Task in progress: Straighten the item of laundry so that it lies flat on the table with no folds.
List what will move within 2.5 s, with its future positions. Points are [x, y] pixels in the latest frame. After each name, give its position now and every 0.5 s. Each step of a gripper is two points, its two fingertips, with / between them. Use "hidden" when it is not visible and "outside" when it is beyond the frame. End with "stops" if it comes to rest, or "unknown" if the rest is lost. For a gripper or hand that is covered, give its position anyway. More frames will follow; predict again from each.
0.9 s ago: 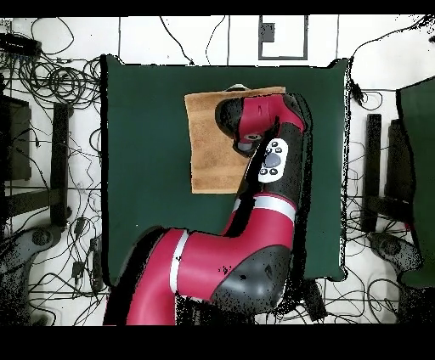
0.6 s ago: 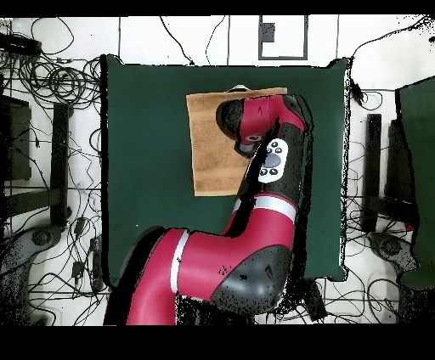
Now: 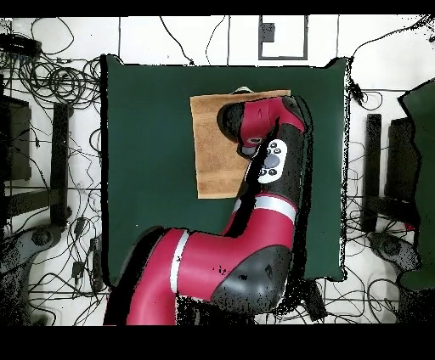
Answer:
gripper: [279, 158]/[279, 158] [283, 161]/[283, 161] [291, 166]/[291, 166] [294, 164]/[294, 164] [294, 145]/[294, 145] [290, 126]/[290, 126]

